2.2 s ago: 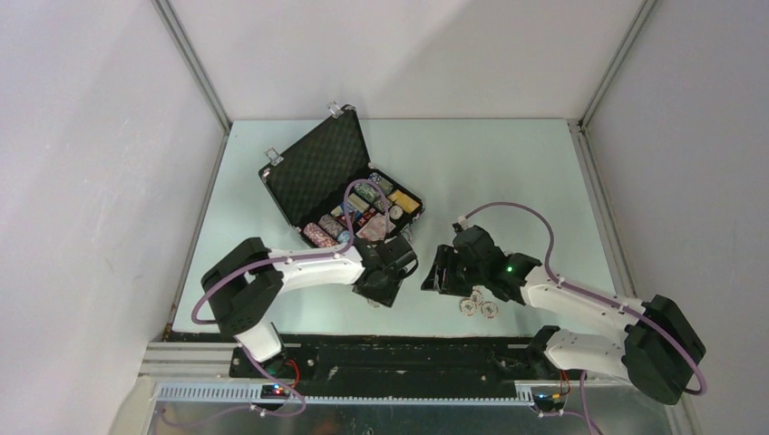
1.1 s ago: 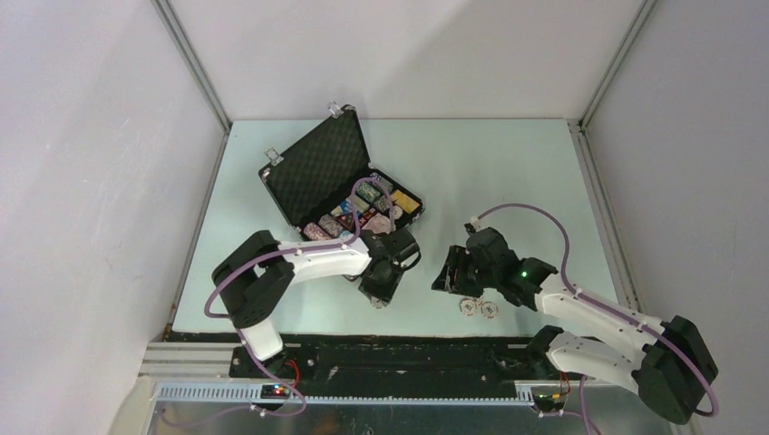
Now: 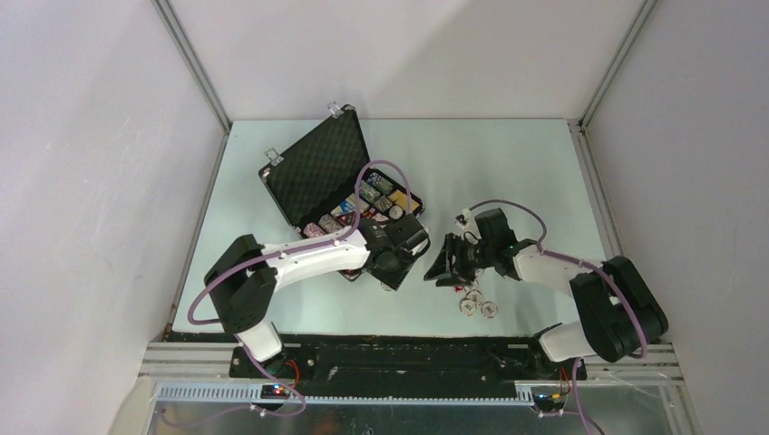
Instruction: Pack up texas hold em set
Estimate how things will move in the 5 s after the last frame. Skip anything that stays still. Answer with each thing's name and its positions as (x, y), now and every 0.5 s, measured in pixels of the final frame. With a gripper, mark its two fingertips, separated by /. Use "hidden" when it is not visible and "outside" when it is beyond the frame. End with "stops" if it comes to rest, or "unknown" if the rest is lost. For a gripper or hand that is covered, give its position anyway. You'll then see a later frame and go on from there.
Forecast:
white poker chip: (388, 284) hidden hidden (398, 286) (395, 297) hidden (394, 299) (398, 302) (402, 287) hidden hidden
robot's left gripper: (385, 279)/(395, 286) (400, 278)/(409, 286) (404, 278)/(413, 286) (406, 279)/(414, 285) (397, 271)/(414, 285) (378, 287)/(406, 307) (387, 296)/(408, 310) (395, 299)/(406, 306) (400, 283)/(410, 290) (403, 279)/(412, 287) (410, 278)/(417, 287)
robot's right gripper: (424, 277)/(435, 283) (414, 265)/(421, 270) (409, 269)/(414, 273) (409, 278)/(410, 278) (417, 276)/(420, 278) (433, 274)/(445, 277) (443, 273)/(455, 275) (444, 273)/(455, 275) (441, 276)/(454, 279) (428, 271)/(437, 277) (422, 274)/(429, 279)

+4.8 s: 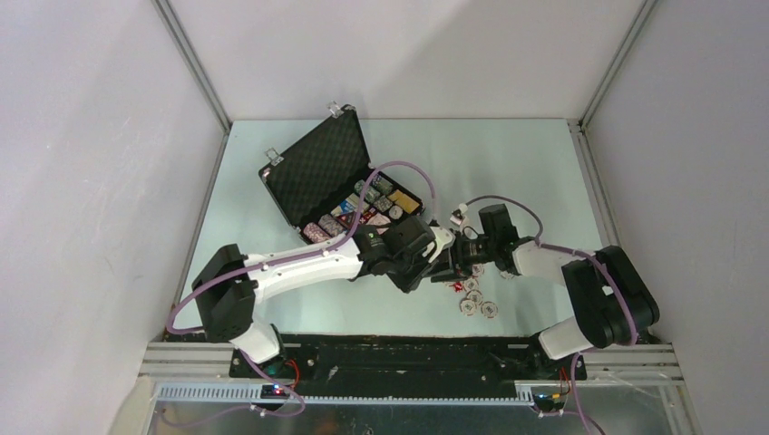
robot's left gripper: (410, 280)/(416, 287) (388, 260)/(407, 275) (388, 250)/(405, 264) (392, 247)/(405, 259) (394, 244)/(403, 252) (397, 248)/(400, 250) (397, 235)/(397, 235) (385, 214)/(385, 214) (377, 185)/(377, 185) (381, 192)/(381, 192) (375, 194)/(379, 196)
robot's right gripper: (423, 274)/(430, 278) (432, 268)/(442, 273) (448, 258)/(459, 262) (454, 257)/(465, 262) stops

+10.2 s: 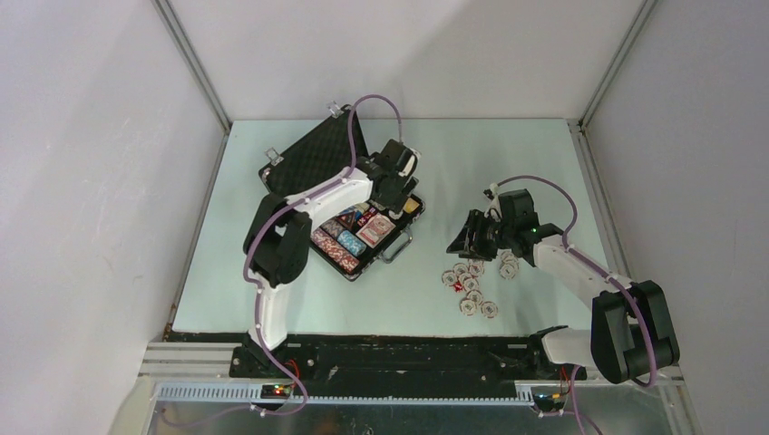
robot's left gripper: (374, 194)/(396, 207) (385, 204)/(410, 217) (390, 210)/(416, 223) (392, 207)/(418, 221) (394, 214)/(418, 226) (400, 219)/(413, 226) (399, 218)/(414, 226) (397, 219)/(416, 231) (400, 221)/(416, 232) (390, 205)/(415, 222) (415, 206)/(441, 228)
robot's right gripper: (448, 250)/(458, 254) (449, 250)/(459, 254) (449, 251)/(459, 255) (449, 251)/(459, 255) (449, 251)/(460, 255) (449, 251)/(460, 255) (449, 251)/(460, 255) (453, 248)/(466, 253) (455, 248)/(469, 254) (481, 241)/(512, 255) (508, 252)/(540, 272)

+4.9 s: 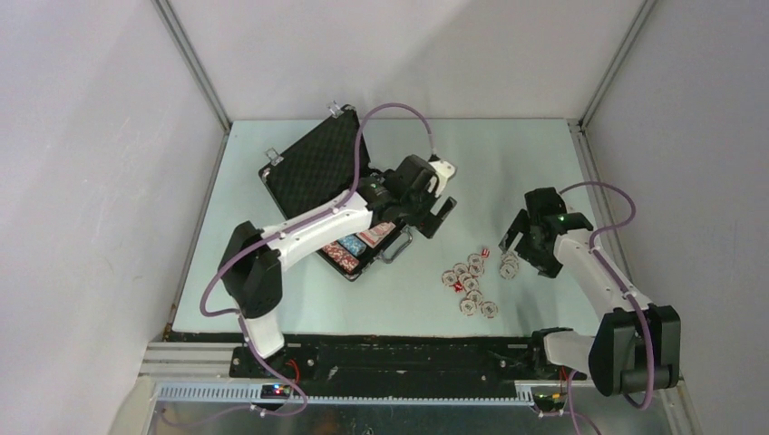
robot's left gripper: (410, 205)/(436, 226) (473, 223)/(491, 251) (489, 241)/(499, 271) (465, 248)/(477, 277) (455, 222)/(470, 250) (486, 235)/(497, 265) (492, 250)/(501, 277) (482, 251)/(496, 275) (441, 225)/(463, 243) (401, 231)/(426, 247) (378, 238)/(405, 253)
robot's right gripper: (507, 252)/(538, 271) (541, 252)/(560, 273) (525, 259)/(526, 260) (522, 265)/(524, 268) (511, 260)/(515, 265) (524, 257)/(538, 273) (529, 259)/(544, 278) (520, 268)/(537, 290) (523, 245)/(535, 256) (501, 252)/(514, 258) (487, 255)/(507, 265)

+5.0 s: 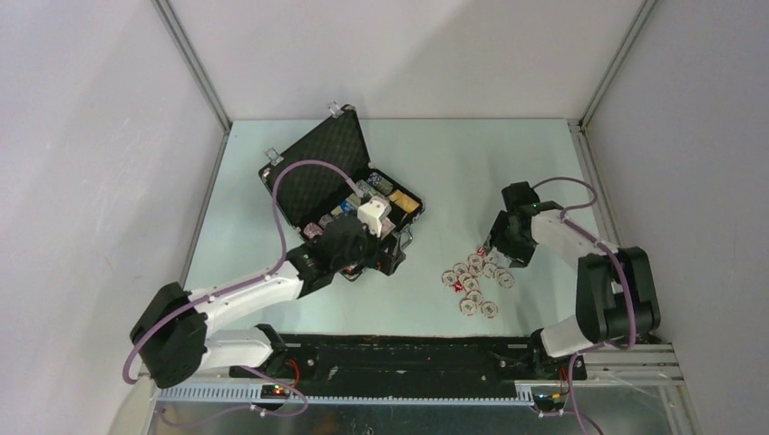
white poker chip: (505, 279) (505, 279) (505, 279) (505, 279) (505, 279) (505, 279) (505, 279) (501, 278) (495, 275) (491, 272) (489, 272)
robot's right gripper: (488, 254)/(510, 264) (498, 264)/(529, 283) (491, 266)/(519, 285) (490, 265)/(512, 279) (493, 267)/(510, 279) (491, 265)/(517, 283) (486, 264)/(515, 283) (483, 265)/(511, 282) (485, 265)/(505, 277) (487, 264)/(501, 272) (484, 262)/(501, 270)

